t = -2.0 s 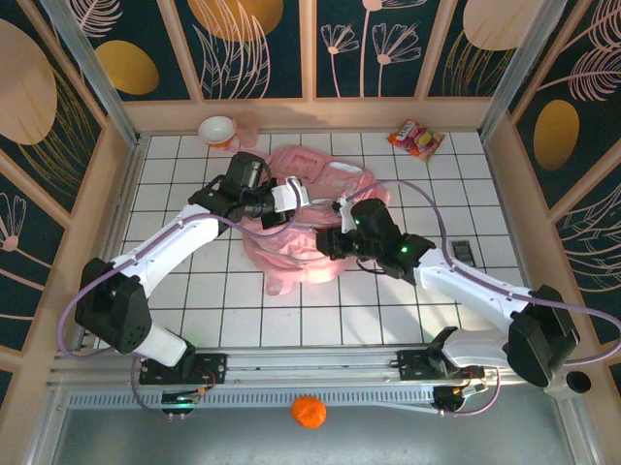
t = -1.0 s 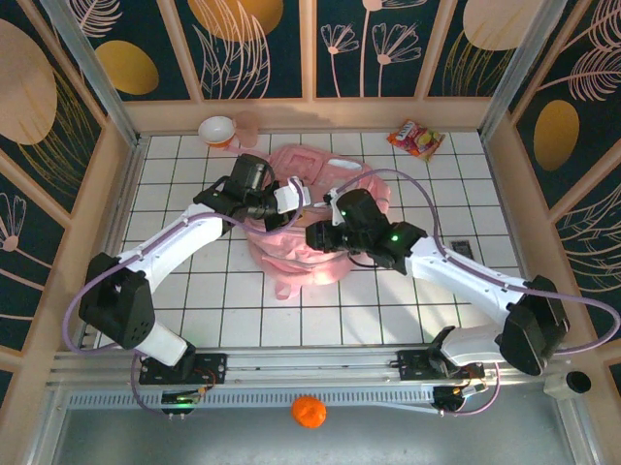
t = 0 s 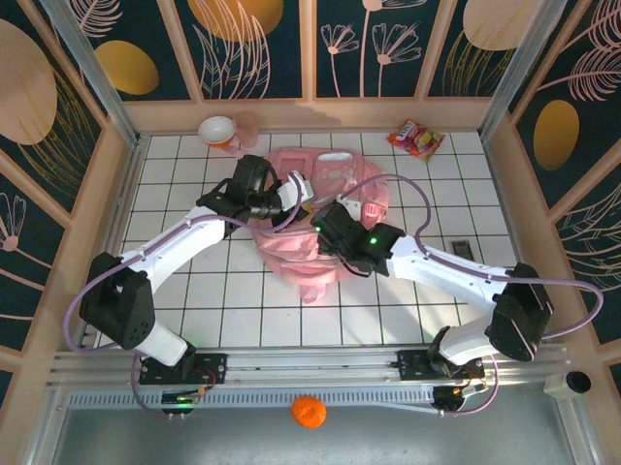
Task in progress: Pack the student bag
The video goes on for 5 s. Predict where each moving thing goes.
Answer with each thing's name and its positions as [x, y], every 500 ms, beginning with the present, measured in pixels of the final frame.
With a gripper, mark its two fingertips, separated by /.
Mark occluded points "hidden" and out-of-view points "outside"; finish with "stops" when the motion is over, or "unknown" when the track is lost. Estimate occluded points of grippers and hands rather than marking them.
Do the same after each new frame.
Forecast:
pink backpack: [316, 215] [315, 216] [314, 218] [313, 220] [311, 222] [314, 226] stops
robot's left gripper: [309, 207]/[309, 207] [310, 207]/[310, 207] [308, 200]/[312, 216] [307, 235]/[309, 254] [309, 241]/[309, 241] [309, 245]/[309, 245] [308, 243]/[308, 251] [314, 223]/[317, 250] [312, 229]/[314, 255] [314, 237]/[312, 264] [311, 247]/[311, 255]
robot's right gripper: [329, 235]/[333, 236] [335, 235]/[337, 235] [337, 241]/[338, 241] [322, 250]/[322, 250] [344, 243]/[344, 243] [368, 230]/[368, 230] [375, 219]/[383, 221] [458, 222]/[475, 232] [451, 223]/[466, 233] [449, 216]/[464, 226] [444, 215]/[459, 225]

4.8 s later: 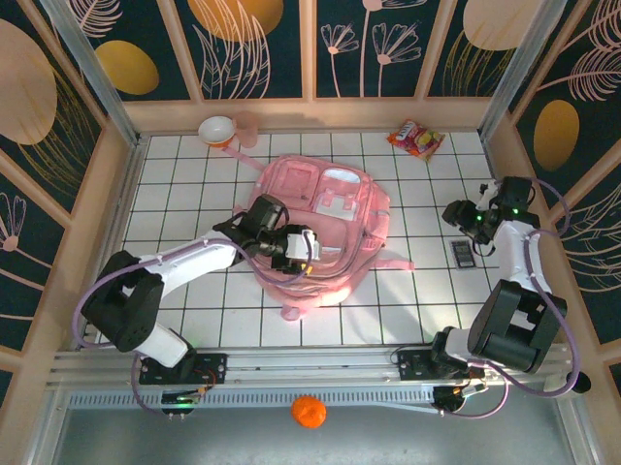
robot's left gripper: [312, 242]/[310, 266] [312, 238]/[312, 238] [310, 238]/[310, 238] [310, 239]/[310, 239] [308, 234]/[308, 234] [309, 225]/[309, 225] [307, 221]/[307, 221] [312, 226]/[312, 226] [313, 228]/[313, 228] [312, 230]/[312, 230] [297, 221]/[298, 226]
robot's right gripper: [446, 215]/[461, 225] [436, 199]/[452, 206] [358, 230]/[366, 214] [342, 237]/[344, 225] [344, 237]/[344, 236] [340, 232]/[340, 232] [328, 235]/[329, 234] [338, 222]/[350, 226] [334, 216]/[343, 224] [333, 220]/[335, 222] [325, 225]/[325, 225]

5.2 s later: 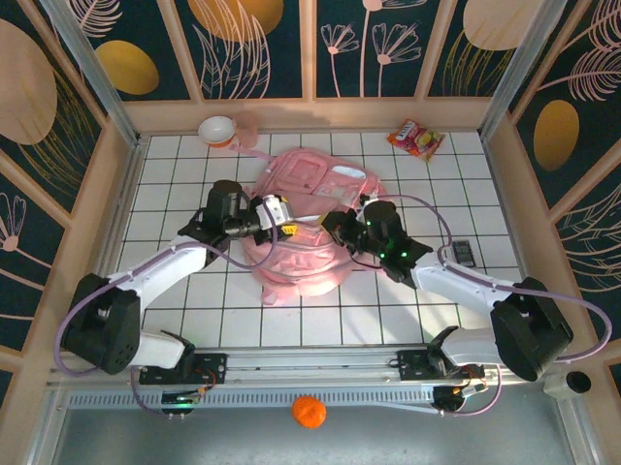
pink backpack: [310, 222] [303, 218] [303, 218] [303, 218] [304, 220] [316, 225] [326, 229] [324, 228] [323, 226] [322, 227] [336, 228]
robot's left gripper: [288, 206]/[294, 225] [276, 223]/[289, 242] [289, 235]/[301, 249] [293, 230]/[299, 236] [294, 237]/[295, 237] [281, 233]/[281, 233] [272, 230]/[280, 239] [299, 238]/[308, 250] [312, 237]/[317, 245] [309, 235]/[309, 235] [270, 230]/[270, 230]
robot's right gripper: [321, 221]/[321, 221] [304, 217]/[304, 218] [303, 217]/[303, 217] [302, 218]/[302, 218] [305, 221]/[306, 221] [331, 216]/[331, 217] [346, 213]/[346, 213] [343, 212]/[344, 212] [342, 209]/[342, 209] [340, 211]/[340, 211] [362, 208]/[362, 208]

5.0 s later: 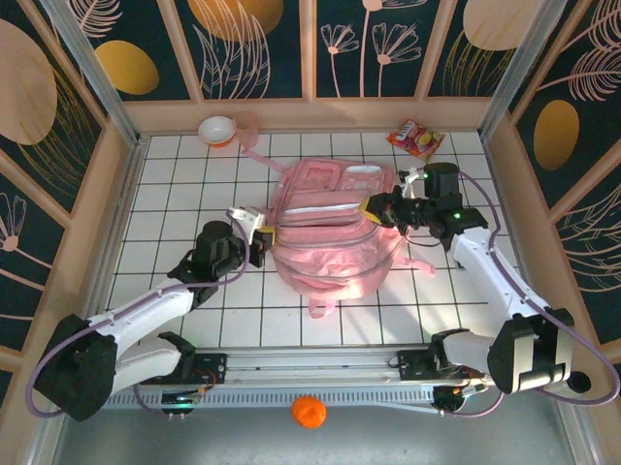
robot's left gripper: [270, 230]/[270, 230] [279, 227]/[279, 227] [307, 256]/[307, 256] [287, 231]/[287, 231] [292, 215]/[303, 237] [325, 207]/[335, 233] [318, 201]/[319, 203] stops
robot's right gripper: [362, 208]/[362, 208] [365, 203]/[370, 211] [354, 205]/[356, 210] [358, 206]/[359, 207] [354, 205]/[354, 206] [345, 203]/[346, 204] [415, 171]/[431, 187] [474, 242]/[492, 261] [469, 242]/[487, 260] [449, 242]/[468, 258] [447, 243]/[471, 254]

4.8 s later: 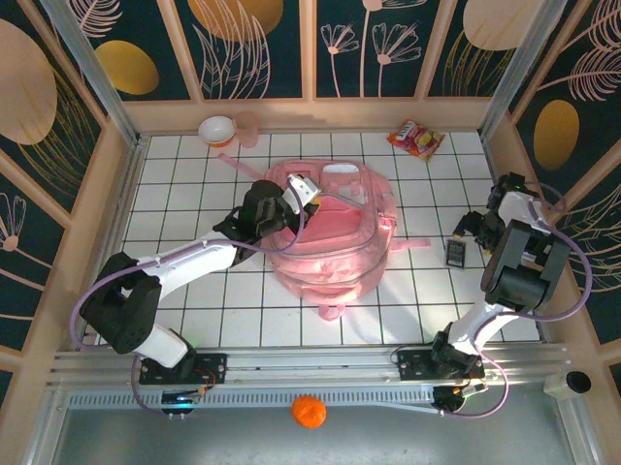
small black and white box: [455, 254] [457, 255] [457, 255] [441, 241] [401, 214] [346, 202] [329, 222] [328, 213] stops
robot's right gripper: [459, 238]/[483, 252] [446, 245]/[468, 254] [445, 246]/[466, 255] [442, 249]/[458, 255] [391, 200]/[407, 203] [326, 212]/[338, 199] [327, 230]/[334, 213] [321, 237]/[334, 201] [331, 235]/[348, 201] [329, 224]/[355, 200] [328, 216]/[344, 209]

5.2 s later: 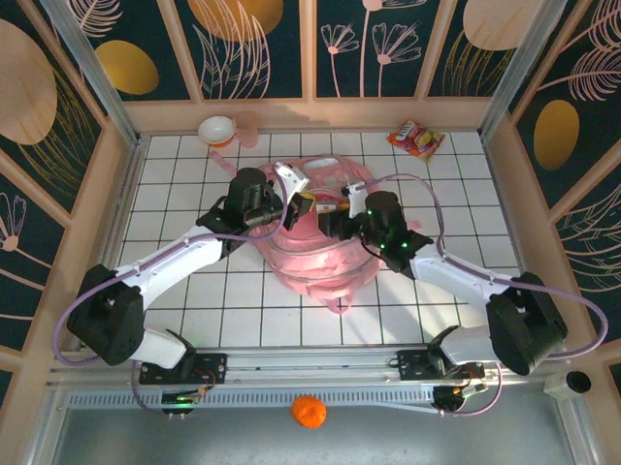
robot's left gripper: [312, 194]/[314, 196] [311, 193]/[313, 195] [309, 189]/[311, 191] [310, 187]/[312, 188] [311, 191]/[313, 192] [313, 193]/[314, 194] [313, 208]/[320, 228] [255, 198]/[272, 210] [263, 214]/[272, 235] [267, 231]/[270, 248] [277, 243]/[278, 245]
robot's right gripper: [319, 214]/[335, 208] [317, 216]/[321, 213] [321, 215]/[323, 215] [325, 212]/[327, 215] [323, 202]/[325, 210] [331, 211]/[334, 221] [338, 204]/[353, 201] [318, 249]/[323, 230] [322, 238]/[322, 237] stops

